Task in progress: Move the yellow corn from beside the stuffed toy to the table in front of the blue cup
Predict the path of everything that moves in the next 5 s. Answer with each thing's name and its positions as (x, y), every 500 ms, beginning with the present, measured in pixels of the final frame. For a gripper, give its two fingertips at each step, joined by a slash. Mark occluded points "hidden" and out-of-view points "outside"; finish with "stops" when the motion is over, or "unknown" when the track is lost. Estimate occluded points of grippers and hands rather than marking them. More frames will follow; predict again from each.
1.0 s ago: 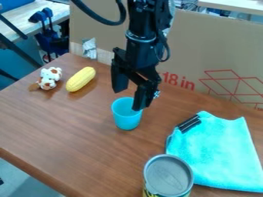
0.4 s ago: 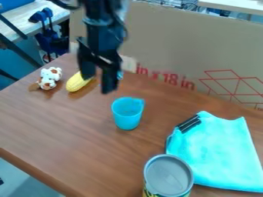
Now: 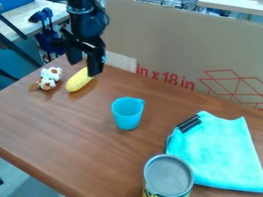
yellow corn cob: (81, 79) (81, 79) (81, 79) (81, 79) (80, 79) (73, 72) (88, 84) (110, 103) (124, 120) (124, 133) (126, 143)
black robot gripper: (76, 63)/(93, 75) (72, 63)/(90, 73) (68, 63)/(86, 71) (70, 73)/(87, 80) (72, 79)/(88, 85) (66, 74)/(82, 80) (81, 87)/(97, 96) (103, 106)/(118, 117) (117, 123)/(131, 135) (118, 136)/(132, 148) (120, 146)/(133, 159)

